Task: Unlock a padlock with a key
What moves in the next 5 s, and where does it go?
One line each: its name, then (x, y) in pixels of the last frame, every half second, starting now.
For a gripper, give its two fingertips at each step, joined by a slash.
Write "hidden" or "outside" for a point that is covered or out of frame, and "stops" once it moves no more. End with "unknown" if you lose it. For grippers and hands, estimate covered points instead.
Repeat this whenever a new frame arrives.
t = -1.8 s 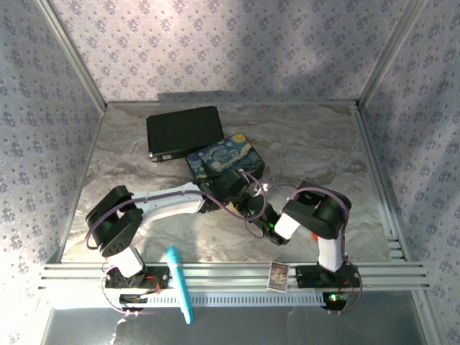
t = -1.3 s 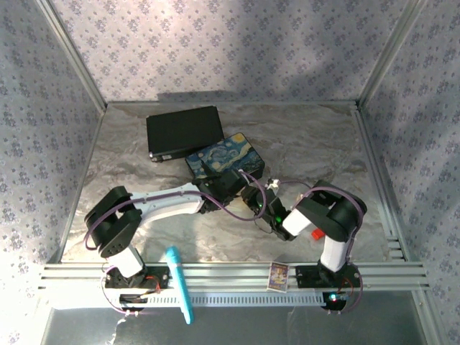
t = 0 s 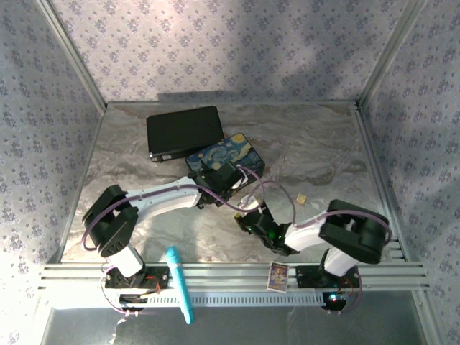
Starry Night painted box: (225, 165) (225, 164) (225, 162) (225, 161) (224, 165) (223, 165) (222, 165) (220, 166) (219, 167) stops
left gripper: (240, 187)/(231, 195) (240, 185)/(231, 193) (240, 184)/(231, 192) (241, 183)/(232, 191) (242, 185)/(234, 193) (242, 185)/(233, 194) (241, 186)/(231, 195) (239, 187)/(230, 197) (239, 188)/(227, 200) (238, 189)/(224, 203) (237, 189)/(222, 205)
right gripper: (236, 216)/(257, 199) (235, 210)/(251, 197) (234, 204)/(245, 194) (236, 197)/(243, 189) (245, 194)/(250, 184) (242, 196)/(248, 187) (239, 197)/(244, 189) (237, 197)/(242, 188) (242, 196)/(248, 187) (249, 195)/(256, 185) (251, 199)/(256, 188)

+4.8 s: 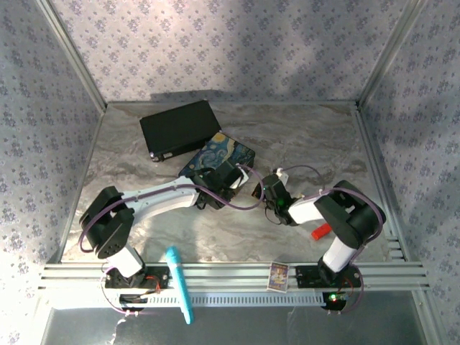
Starry Night painted box: (216, 169) (216, 170) (218, 176) (218, 176) (220, 176) (223, 176) (227, 176) stops
brass padlock with key: (236, 191) (236, 191) (235, 198) (235, 198) (237, 198) (241, 196) (245, 195) (249, 193) stops
left gripper: (237, 189)/(223, 205) (236, 190)/(221, 206) (230, 185)/(219, 194) (220, 167)/(214, 177) (221, 160)/(216, 171) (225, 160)/(220, 171) (228, 161)/(223, 172) (231, 162)/(225, 172) (230, 163)/(224, 174) (223, 165)/(218, 176) (214, 176)/(211, 190)
right gripper: (254, 195)/(260, 184) (248, 204)/(249, 195) (253, 189)/(289, 178) (252, 198)/(279, 175) (243, 206)/(263, 183) (242, 205)/(257, 186) (244, 202)/(254, 188) (247, 199)/(253, 189) (249, 199)/(257, 187) (256, 198)/(268, 180) (252, 196)/(257, 183)

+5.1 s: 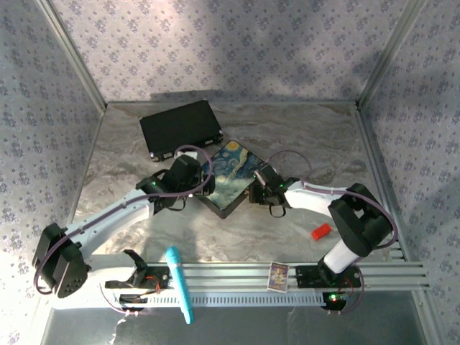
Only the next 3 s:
Starry Night painted box: (228, 178) (224, 175) (218, 166) stops
brass padlock with key: (249, 193) (251, 189) (259, 193) stops
left gripper: (213, 178)/(209, 193) (204, 175)/(201, 187) (196, 159)/(194, 171) (176, 149)/(172, 165) (161, 160)/(161, 175) (153, 167)/(155, 181) (156, 166)/(157, 180)
right gripper: (251, 196)/(254, 183) (252, 196)/(253, 184) (261, 202)/(262, 193) (278, 183)/(280, 172) (294, 182)/(296, 170) (304, 181)/(305, 169) (303, 179)/(303, 167)

